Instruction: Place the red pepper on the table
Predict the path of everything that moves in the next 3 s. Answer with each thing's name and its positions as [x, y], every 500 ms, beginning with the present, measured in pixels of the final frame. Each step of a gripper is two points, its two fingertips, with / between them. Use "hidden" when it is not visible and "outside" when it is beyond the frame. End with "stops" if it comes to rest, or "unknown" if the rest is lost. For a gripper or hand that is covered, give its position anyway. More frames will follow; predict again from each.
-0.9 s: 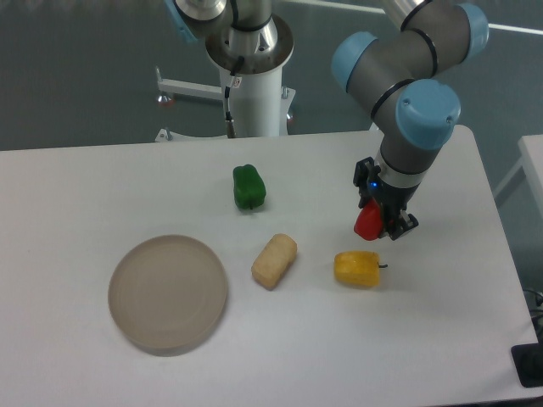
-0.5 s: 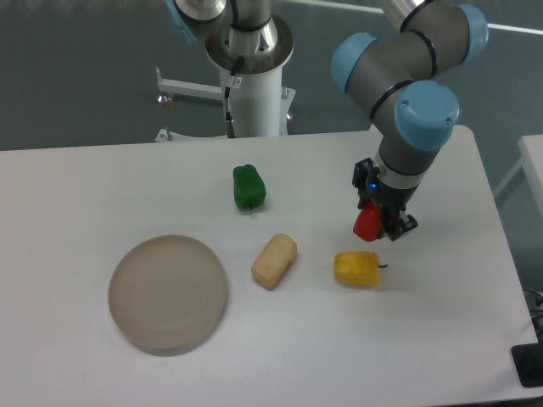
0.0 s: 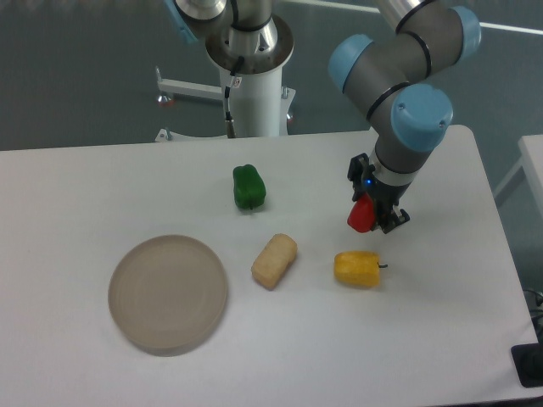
red pepper: [363, 214] [352, 202] [340, 191] stops
gripper: [370, 223]/[362, 209] [359, 199]/[353, 186] [345, 197]/[338, 181] [347, 202]/[334, 173] [359, 205]/[342, 170] [387, 210]/[364, 172] [389, 234]/[365, 193]

